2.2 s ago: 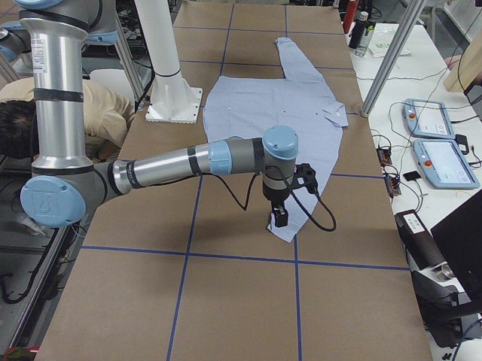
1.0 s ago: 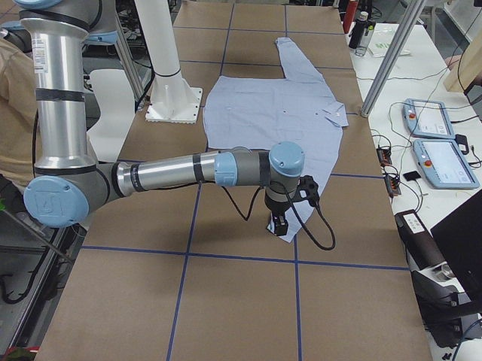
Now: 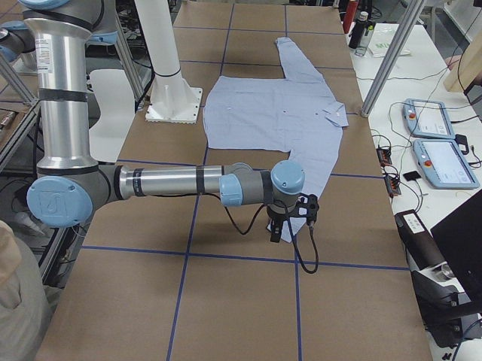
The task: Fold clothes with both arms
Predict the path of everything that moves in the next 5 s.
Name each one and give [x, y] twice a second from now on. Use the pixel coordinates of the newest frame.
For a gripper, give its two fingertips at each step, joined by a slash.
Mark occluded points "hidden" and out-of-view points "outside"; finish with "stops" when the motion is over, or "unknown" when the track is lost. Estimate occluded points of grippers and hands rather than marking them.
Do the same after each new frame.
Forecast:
light blue long-sleeved shirt: [279, 127] [279, 127] [279, 127] [279, 127] [279, 127] [279, 127] [279, 125] [279, 120] [277, 115] [276, 112] [275, 111]
robot's right gripper: [276, 212]/[274, 237] [285, 216]/[275, 236] [283, 219]/[271, 236] [279, 215]/[267, 232] [276, 217]/[266, 232] [274, 221]/[266, 232] [275, 218]/[274, 219] [294, 179]/[293, 180] [301, 134]/[301, 135] [300, 105]/[300, 106] [298, 96]/[298, 97]

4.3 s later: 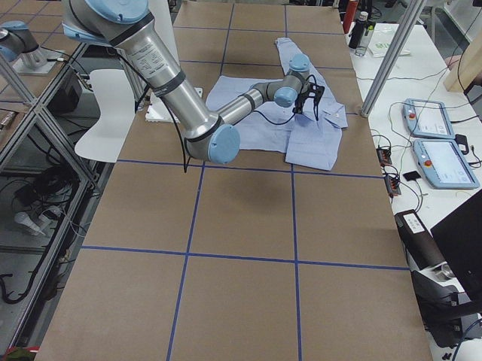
robot's left gripper: outside outside outside outside outside [283, 10]/[281, 15] [281, 26]/[282, 30] [282, 32]/[284, 35] [282, 37]/[284, 40] [280, 41]/[282, 43] [282, 43]/[282, 43]
robot's right gripper: [300, 112]/[300, 113] [299, 97]/[299, 98] [298, 94]/[298, 95] [298, 95]/[298, 95] [299, 88]/[295, 97] [298, 86]/[291, 100] [296, 88]/[289, 102] stops

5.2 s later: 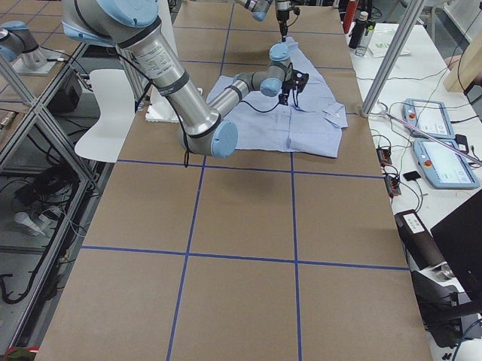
robot's left gripper: [284, 43]/[284, 43] [301, 41]/[301, 41] [306, 63]/[306, 63] [299, 84]/[299, 84] [290, 96]/[290, 96] [289, 100]/[289, 100] [287, 96]/[291, 96] [276, 82]/[278, 83] [268, 70]/[270, 71] [268, 67]/[269, 68] [268, 67]/[270, 67]
robot's right gripper: [294, 91]/[287, 105] [296, 97]/[288, 112] [303, 112]/[295, 127] [305, 127]/[296, 143] [305, 131]/[296, 146] [305, 132]/[296, 147] [301, 129]/[293, 144] [267, 129]/[258, 144] [239, 132]/[227, 143] [225, 136]/[212, 145] [215, 140]/[203, 148]

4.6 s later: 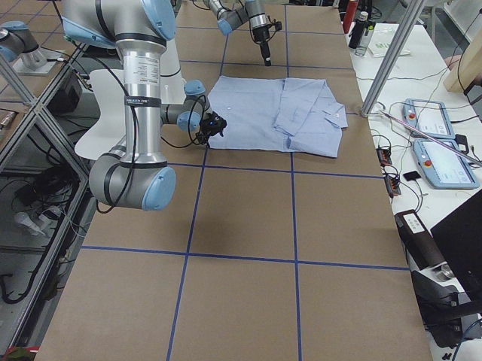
robot's left gripper: [268, 67]/[269, 67] [268, 66]/[270, 67] [270, 66]/[271, 66] [269, 66]/[271, 66] [269, 65]/[271, 66] [268, 65]/[269, 66] [238, 70]/[241, 74] [222, 68]/[226, 73] [217, 70]/[220, 75] [216, 74]/[219, 78] [218, 75]/[220, 79]
robot's right gripper: [222, 137]/[209, 146] [215, 140]/[202, 149] stops

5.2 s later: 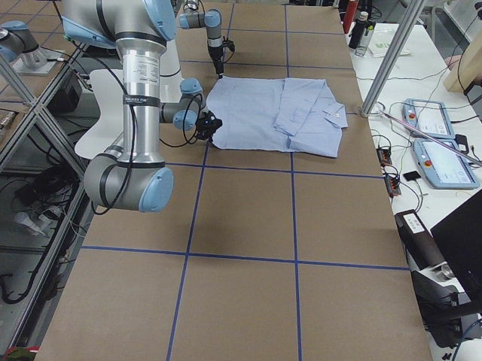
light blue long-sleeved shirt: [273, 116] [273, 116] [273, 116] [273, 116] [274, 114] [276, 114] [282, 114] [288, 114] [294, 114] [298, 115] [303, 115]
robot's left gripper: [219, 75]/[221, 79] [220, 76]/[222, 80] [221, 77]/[224, 81] [223, 78]/[224, 79] [222, 75]/[222, 75] [222, 68]/[222, 68] [244, 59]/[244, 59] [252, 56]/[252, 56] [267, 57]/[267, 57] [285, 57]/[285, 57] [298, 58]/[298, 59]
robot's right gripper: [211, 142]/[211, 142] [211, 142]/[211, 142] [211, 142]/[211, 142] [211, 142]/[211, 142] [211, 141]/[210, 141] [213, 138]/[212, 138] [231, 127]/[231, 127] [246, 123]/[246, 124] [260, 122]/[259, 122] [287, 122]/[286, 122] [307, 125]/[307, 125]

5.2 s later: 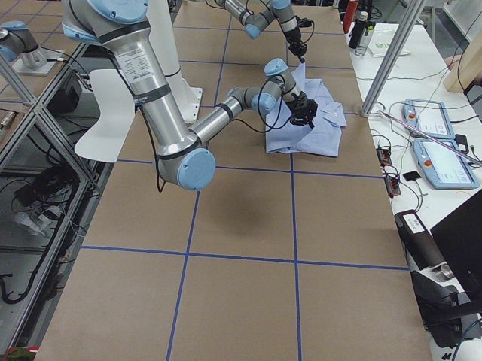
robot's left gripper: [302, 62]/[303, 62] [311, 67]/[312, 67] [314, 70]/[315, 71] [316, 74]/[316, 74] [318, 64]/[324, 67] [312, 58]/[317, 59] [309, 54]/[315, 55] [307, 51]/[312, 52] stops
robot's right gripper: [312, 127]/[312, 127] [322, 135]/[322, 135] [326, 145]/[326, 145] [329, 146]/[329, 146] [341, 138]/[332, 145] [326, 131]/[312, 141] [296, 129]/[282, 138] [283, 136]/[269, 143] [281, 143]/[268, 150] [280, 145]/[268, 151] [276, 148]/[273, 150]

